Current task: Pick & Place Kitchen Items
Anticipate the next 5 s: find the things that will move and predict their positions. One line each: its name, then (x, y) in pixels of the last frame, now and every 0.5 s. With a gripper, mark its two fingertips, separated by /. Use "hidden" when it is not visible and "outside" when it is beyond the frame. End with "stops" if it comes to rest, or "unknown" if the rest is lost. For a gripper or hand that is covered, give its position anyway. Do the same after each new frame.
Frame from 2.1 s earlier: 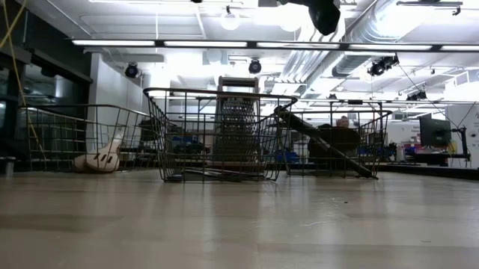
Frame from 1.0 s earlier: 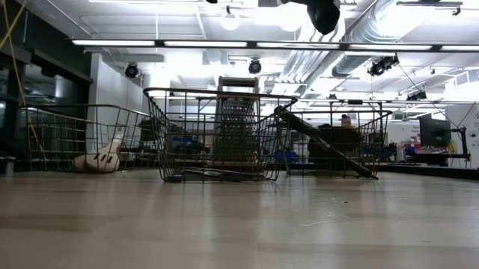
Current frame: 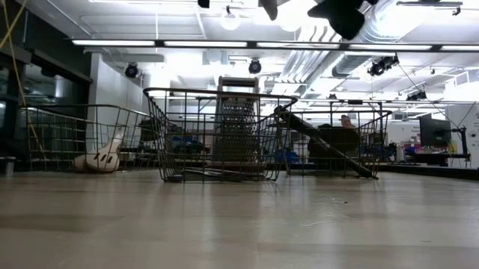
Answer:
wooden spatula: (268, 4) (266, 5) (265, 5) (265, 5) (249, 4) (222, 10) (186, 41) (150, 72) (114, 102) (101, 112) (100, 123)
robot's left gripper: outside outside outside outside outside outside (184, 16)/(189, 13) (132, 66)/(138, 65) (117, 95)/(123, 94) (103, 110)/(110, 110) (100, 121)/(108, 121)
robot's right gripper: outside/(307, 12) (356, 5)/(347, 26) (356, 14)/(347, 36) (369, 38)/(361, 57) (369, 60)/(363, 78) (371, 82)/(367, 97) stops

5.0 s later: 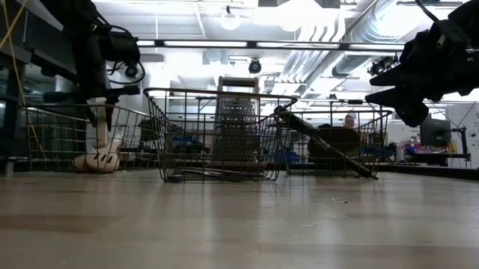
wooden spatula: (100, 123) (104, 137) (107, 148) stops
robot's left gripper: (100, 121)/(108, 121) (104, 134)/(113, 133) (103, 135)/(116, 134) (107, 118)/(128, 113) (154, 48)/(161, 33) (162, 21)/(161, 1) (145, 32)/(138, 9) (131, 32)/(117, 9) (122, 35)/(103, 12) (125, 54)/(112, 36) (126, 67)/(118, 52)

